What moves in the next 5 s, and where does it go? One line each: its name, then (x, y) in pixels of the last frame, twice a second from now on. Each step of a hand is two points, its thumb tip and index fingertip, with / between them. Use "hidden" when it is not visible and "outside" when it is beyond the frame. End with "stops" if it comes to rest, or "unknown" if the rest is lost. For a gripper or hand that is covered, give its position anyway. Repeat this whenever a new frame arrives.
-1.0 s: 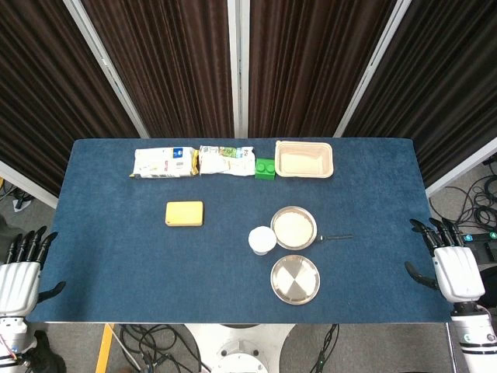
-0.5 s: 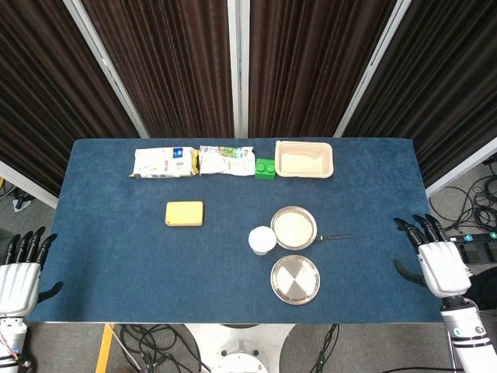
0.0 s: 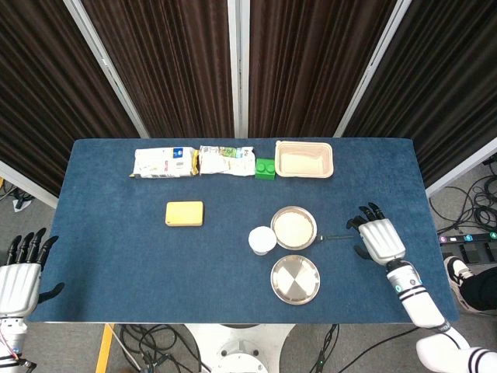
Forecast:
metal spoon: (333, 237) (333, 237) (333, 237) (333, 237) (334, 237) (335, 225) (318, 218) (304, 219) (303, 222) (309, 220) (300, 222)
right robot hand: (355, 246)/(347, 227) (341, 242)/(336, 231) (338, 240)/(332, 233) (336, 240)/(330, 233) (337, 240)/(333, 232) (334, 224)/(327, 214) (314, 217)/(309, 207) (301, 220)/(296, 209) (300, 223)/(294, 212) (307, 220)/(300, 210) (299, 221)/(290, 210)

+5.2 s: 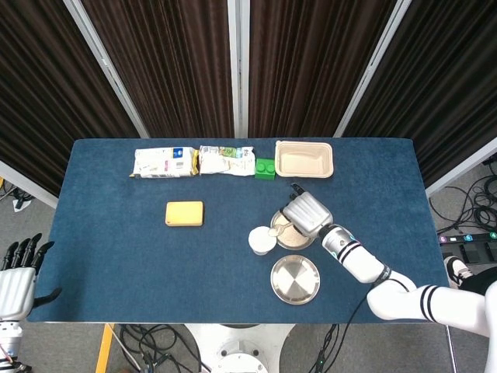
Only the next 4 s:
metal spoon: (293, 224) (276, 223) (265, 220) (269, 223) (275, 222) (290, 235) (301, 269) (298, 275) (296, 275)
right robot hand: (291, 223)/(281, 211) (273, 225)/(259, 214) (273, 219)/(263, 209) (276, 222)/(270, 212) (280, 220)/(275, 211) (289, 235)/(277, 228) (303, 267)/(293, 259) (304, 270)/(296, 259) (361, 260)/(358, 232)

